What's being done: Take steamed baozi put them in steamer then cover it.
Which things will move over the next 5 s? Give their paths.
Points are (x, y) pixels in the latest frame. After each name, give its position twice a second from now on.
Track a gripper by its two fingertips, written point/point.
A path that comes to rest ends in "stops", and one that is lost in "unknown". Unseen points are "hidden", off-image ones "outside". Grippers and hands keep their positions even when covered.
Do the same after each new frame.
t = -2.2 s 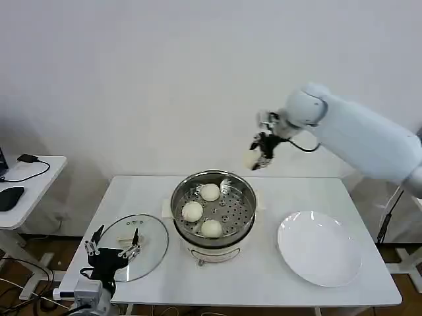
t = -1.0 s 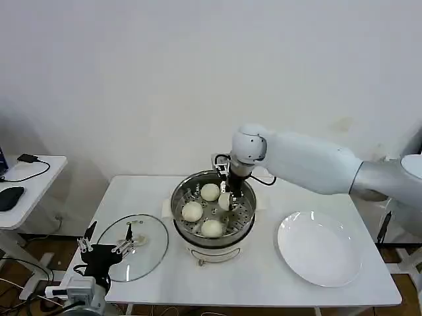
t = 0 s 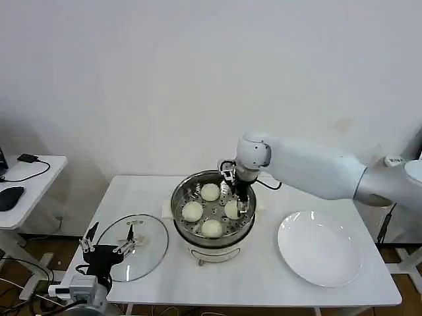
robot's left gripper: (101, 219)/(131, 221) (104, 216)/(134, 218) (109, 218)/(138, 221) (109, 222)/(138, 226) (102, 228)/(130, 234) (114, 232)/(129, 244) (128, 234)/(136, 248) (129, 227)/(135, 241) (129, 220)/(135, 235) (129, 216)/(135, 229) (132, 224)/(132, 224)
robot's right gripper: (235, 217)/(231, 198) (231, 177)/(230, 155) (240, 123)/(253, 98) (291, 133)/(317, 121) (310, 210)/(334, 207) (312, 216)/(337, 214) (314, 218)/(341, 216) (315, 223)/(342, 221) (314, 226)/(340, 224) (315, 229)/(342, 227) (314, 232)/(341, 229)

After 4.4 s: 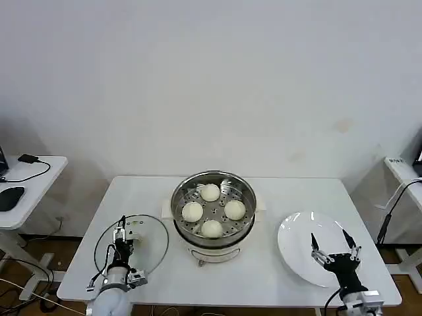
glass lid with cream handle: (131, 248) (131, 246) (128, 244) (118, 237) (107, 230) (96, 221) (126, 203) (167, 197) (187, 199) (208, 200) (213, 203)
robot's left gripper: (129, 217)/(135, 231) (131, 224)/(132, 224) (132, 226)/(132, 226) (126, 228)/(126, 228) (113, 220)/(113, 220) (98, 200)/(98, 200) (122, 182)/(122, 182) (167, 174)/(167, 174) (200, 173)/(200, 173) (213, 176)/(213, 176) (217, 179)/(217, 179)
robot's right gripper: (314, 229)/(341, 227) (314, 231)/(341, 228) (314, 233)/(341, 230) (312, 229)/(339, 227) (313, 223)/(340, 222) (314, 222)/(340, 222) (308, 225)/(334, 225) (306, 227)/(332, 227) (304, 226)/(330, 227) (297, 226)/(322, 226) (295, 226)/(320, 226)

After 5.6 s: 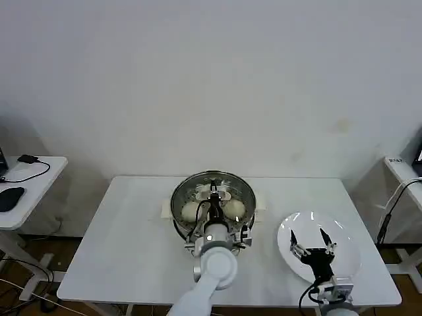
robot's left gripper: (217, 183)/(217, 183) (217, 174)/(218, 191) (216, 174)/(218, 191) (214, 172)/(217, 190) (213, 170)/(217, 187) (215, 171)/(219, 189) (213, 175)/(218, 192) (203, 179)/(210, 197) (161, 174)/(179, 191) (129, 195)/(155, 205) (120, 228)/(145, 233)
robot's right gripper: (295, 227)/(319, 226) (294, 227)/(319, 226) (294, 227)/(318, 226) (294, 227)/(318, 226) (294, 226)/(319, 225) (295, 227)/(319, 226) (298, 229)/(323, 228) (301, 230)/(326, 229) (301, 229)/(325, 228) (296, 229)/(320, 229) (295, 235)/(318, 234)

